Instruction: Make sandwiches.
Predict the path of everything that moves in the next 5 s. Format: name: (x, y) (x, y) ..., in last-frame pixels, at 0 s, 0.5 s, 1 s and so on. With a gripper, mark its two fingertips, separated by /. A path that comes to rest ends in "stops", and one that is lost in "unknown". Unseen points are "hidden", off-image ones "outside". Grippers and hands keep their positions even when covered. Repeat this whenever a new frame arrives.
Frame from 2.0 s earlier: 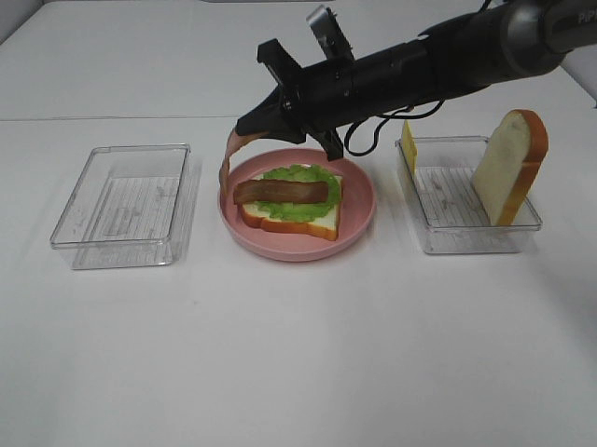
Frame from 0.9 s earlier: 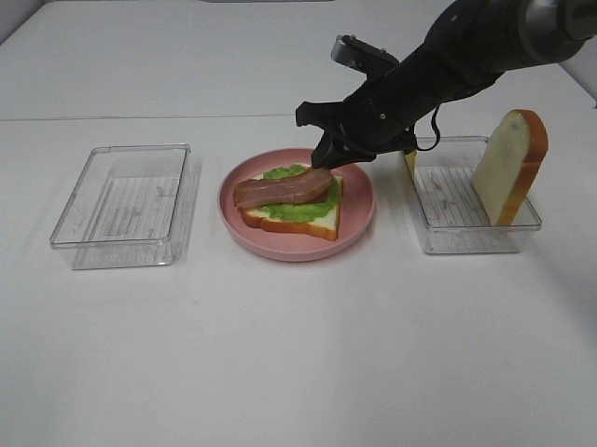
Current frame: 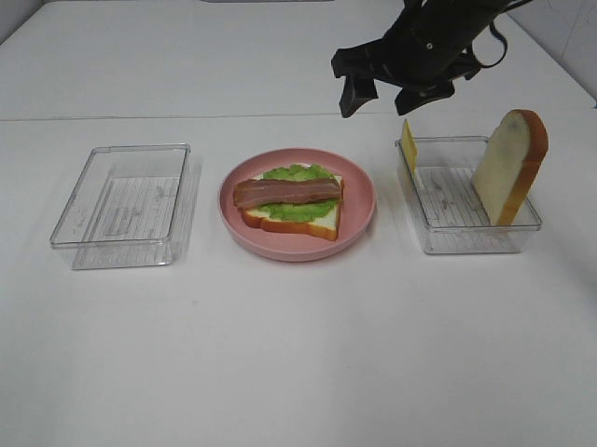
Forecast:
yellow cheese slice: (409, 152) (409, 152) (409, 152) (411, 153) (416, 156) (396, 108) (325, 103) (289, 147) (271, 188) (281, 200) (281, 202)
black robot gripper: (344, 115)/(401, 114) (387, 108)/(442, 101) (389, 141)/(439, 140) (401, 149)/(421, 148) (409, 149)/(416, 148) (390, 97)/(396, 97) (320, 89)/(325, 91) (285, 131)/(291, 134) (267, 167)/(282, 172) (283, 155)/(325, 163) (339, 110)/(389, 114)

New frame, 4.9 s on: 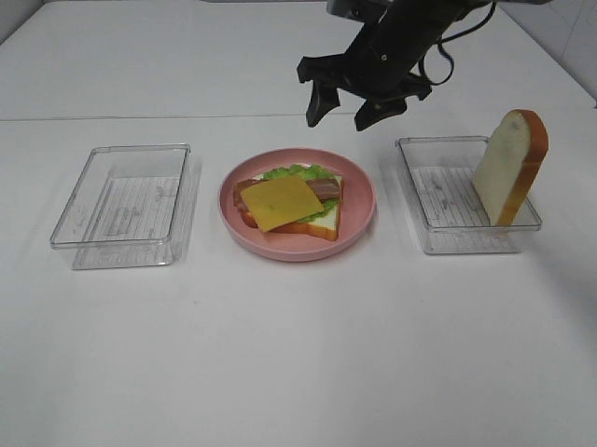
white bread slice: (509, 169) (509, 169) (509, 169) (509, 169) (484, 134) (447, 81) (362, 90) (291, 128) (285, 156) (283, 173) (286, 177)
black robot gripper: (311, 125)/(359, 129) (416, 75)/(472, 75) (524, 78)/(586, 88) (507, 133)/(558, 140) (481, 112)/(521, 120) (452, 57)/(484, 65) (370, 69)/(398, 82) (302, 106)/(328, 121) (298, 135)/(322, 151) (295, 154)/(322, 168) (293, 155)/(332, 181)

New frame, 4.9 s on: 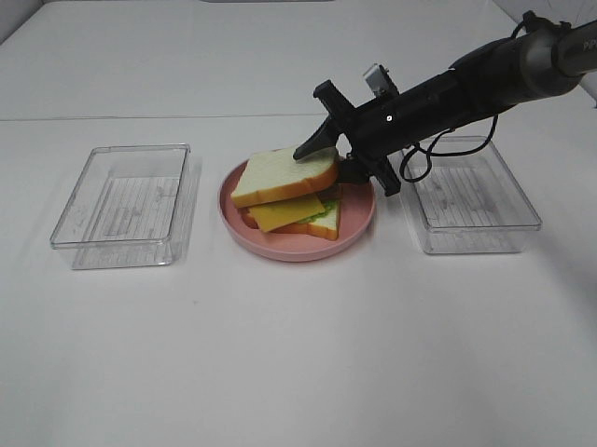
black robot gripper: (295, 156)/(328, 178) (305, 155)/(354, 183) (353, 137)/(407, 152) (424, 104)/(482, 112) (535, 105)/(583, 112) outside outside outside outside outside outside

